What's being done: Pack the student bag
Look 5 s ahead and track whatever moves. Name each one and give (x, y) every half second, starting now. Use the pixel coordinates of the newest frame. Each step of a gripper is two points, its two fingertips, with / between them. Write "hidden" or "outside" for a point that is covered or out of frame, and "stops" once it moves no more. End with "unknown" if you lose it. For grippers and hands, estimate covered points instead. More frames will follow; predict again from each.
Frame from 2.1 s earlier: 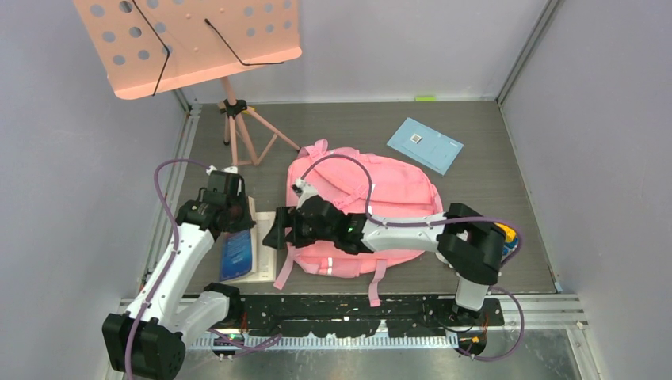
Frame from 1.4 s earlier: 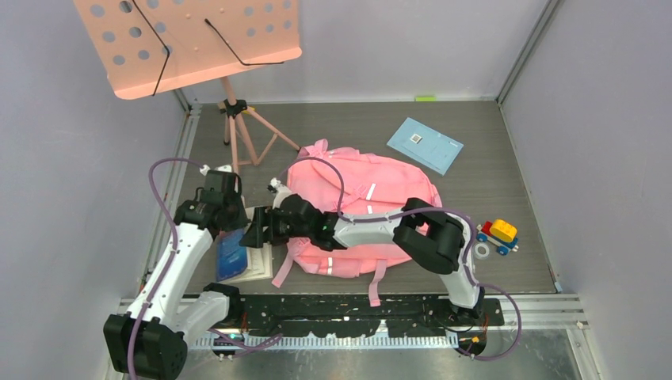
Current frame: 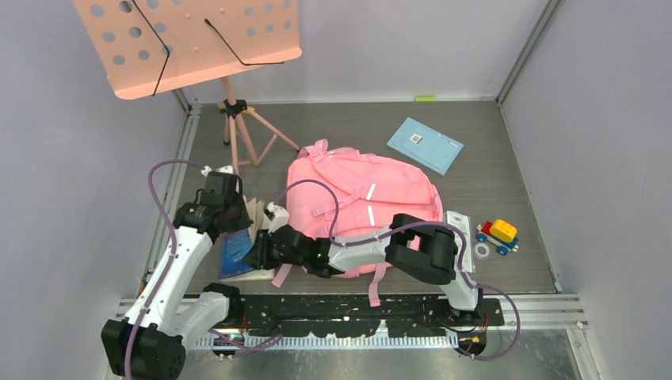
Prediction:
blue and orange book: (247, 244) (262, 224) (297, 200) (338, 203) (364, 211) (381, 219) (382, 222) (382, 222) (382, 221) (379, 219) (374, 216)
robot's left gripper: (247, 223)/(249, 223) (218, 211)/(252, 200) (225, 195)/(256, 186) (269, 201)/(289, 190) (286, 223)/(303, 213) (313, 222)/(334, 219) (337, 213)/(357, 214) (349, 214)/(364, 216) (356, 214)/(364, 215) (354, 214)/(362, 214) (346, 213)/(355, 213)
robot's right gripper: (244, 259)/(249, 257) (260, 246)/(263, 245) (291, 208)/(294, 206) (330, 206)/(332, 204) (360, 227)/(363, 226) (384, 229)/(408, 236) (399, 224)/(423, 235) (385, 220)/(406, 234) (384, 218)/(400, 230) (391, 218)/(399, 225) (383, 218)/(387, 220)

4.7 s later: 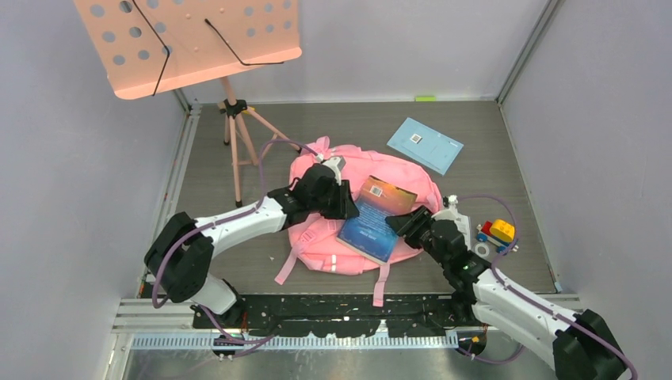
blue and orange book: (377, 218) (371, 214) (408, 161) (454, 150) (469, 158) (469, 169) (456, 174) (405, 199) (387, 196) hidden hidden
pink backpack: (362, 209) (360, 208) (361, 209) (361, 209) (361, 209) (361, 209) (357, 203) (343, 210) (333, 213) stops
robot's left gripper: (350, 213)/(359, 214) (340, 212)/(355, 214) (338, 192)/(364, 199) (392, 198)/(418, 205) (419, 197)/(440, 202) (425, 201)/(426, 201) (395, 165)/(397, 165) (371, 170)/(372, 171) (360, 173)/(361, 173) stops
robot's right gripper: (386, 219)/(394, 226) (382, 212)/(387, 215) (415, 156)/(424, 158) (463, 134)/(473, 136) (480, 141)/(491, 143) (478, 154)/(489, 156) (465, 163)/(476, 166) (409, 193)/(416, 196) (371, 190)/(377, 193) (350, 195)/(356, 197) (342, 187)/(357, 195)

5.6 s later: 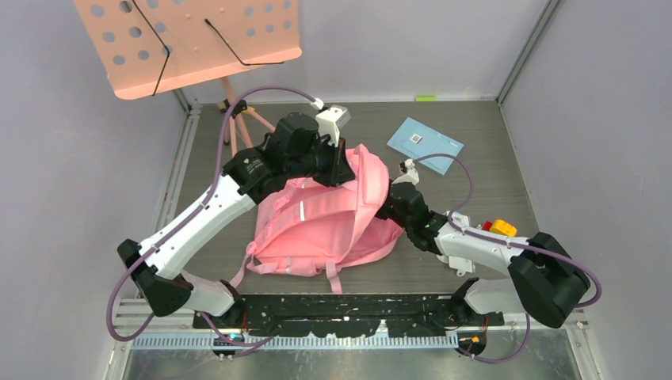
pink backpack: (327, 213) (321, 213) (316, 214) (316, 215) (314, 218) stops
robot's left gripper: (354, 175)/(354, 175) (352, 176)/(353, 177) (347, 178)/(348, 178) (334, 177)/(335, 178) (350, 220)/(351, 220) (337, 232)/(357, 250) (308, 203)/(338, 209) (317, 202)/(345, 207) (337, 184)/(365, 193) (347, 193)/(375, 204) (346, 195)/(368, 203)
robot's right gripper: (350, 193)/(364, 200) (333, 205)/(342, 209) (327, 202)/(338, 206) (380, 191)/(399, 199) (396, 173)/(418, 184) (373, 167)/(392, 173) (365, 173)/(376, 179) (367, 211)/(367, 211) (387, 208)/(395, 211) (380, 209)/(389, 216) (374, 205)/(380, 211)

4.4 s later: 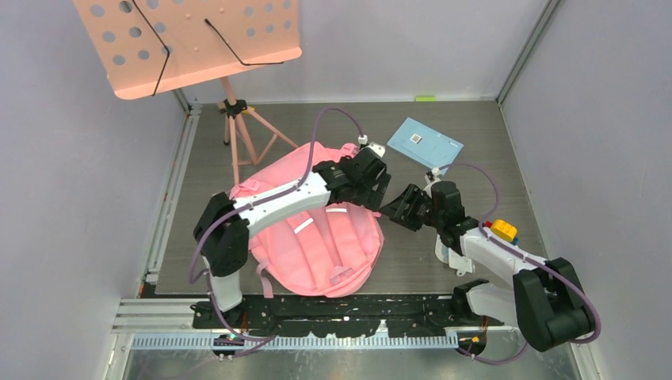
pink backpack: (311, 220) (311, 220) (311, 220) (311, 219) (312, 217) (315, 210) (316, 206) stops
robot's left gripper: (348, 192)/(375, 203) (346, 195)/(368, 203) (348, 195)/(364, 201) (357, 199)/(360, 200) (358, 193)/(359, 194) (357, 179)/(358, 179) (357, 162)/(358, 162) (348, 152)/(367, 158) (361, 189)/(385, 207) (358, 220)/(378, 239) (368, 236)/(369, 237)
robot's right gripper: (381, 210)/(390, 217) (374, 205)/(381, 211) (371, 208)/(376, 212) (371, 211)/(371, 211) (380, 215)/(380, 215) (386, 222)/(387, 222) (390, 220)/(390, 220) (394, 223)/(394, 223) stops

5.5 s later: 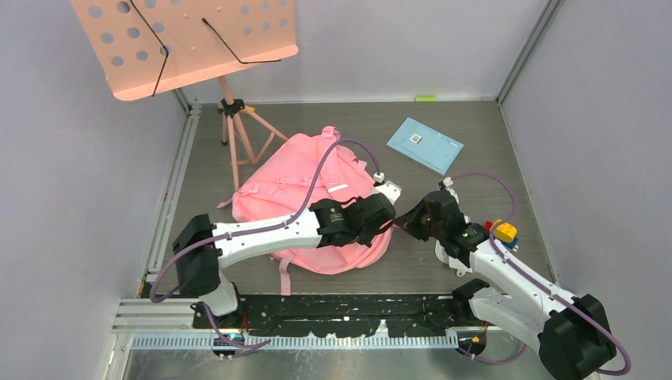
pink backpack: (316, 203) (325, 202) (333, 201) (341, 200) (341, 200) (340, 200) (342, 202) stops
robot's left gripper: (367, 228)/(368, 229) (372, 213)/(373, 213) (377, 196)/(378, 196) (379, 203)/(379, 204) (376, 197)/(377, 197) (373, 197)/(374, 197) (382, 212)/(389, 218) (380, 213)/(402, 228) (385, 216)/(413, 235) (384, 221)/(413, 240) (397, 231)/(405, 236)
robot's right gripper: (398, 222)/(398, 222) (401, 220)/(401, 220) (411, 213)/(411, 213) (425, 215)/(426, 215) (424, 216)/(425, 216) (415, 218)/(416, 218) (427, 222)/(427, 222) (432, 225)/(432, 225) stops

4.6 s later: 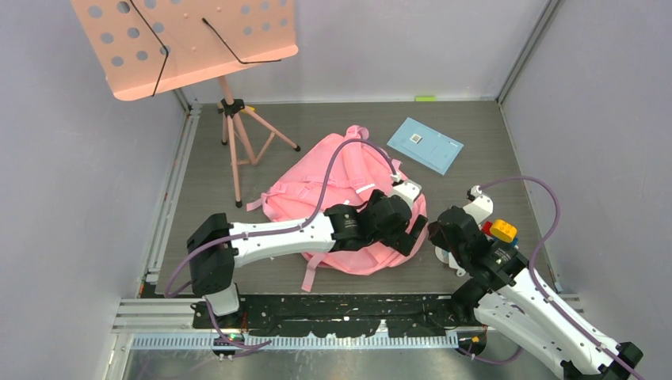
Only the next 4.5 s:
pink backpack: (345, 204) (345, 204) (339, 194) (334, 187) (331, 179) (333, 176) (334, 177) stops
robot's left gripper: (384, 222)/(414, 240) (402, 232)/(404, 233) (394, 216)/(396, 217) (385, 204)/(386, 205) (386, 191)/(387, 192) (386, 180)/(392, 186) (335, 182)/(359, 203) (343, 217)/(361, 238) (362, 218)/(371, 229) (378, 209)/(379, 210)
robot's right gripper: (432, 226)/(432, 226) (431, 227)/(432, 228) (423, 223)/(423, 223) (412, 215)/(412, 216) (399, 216)/(400, 216) (390, 222)/(390, 222) (397, 224)/(397, 224) (397, 225)/(397, 225) (398, 225)/(398, 225) (403, 216)/(403, 216)

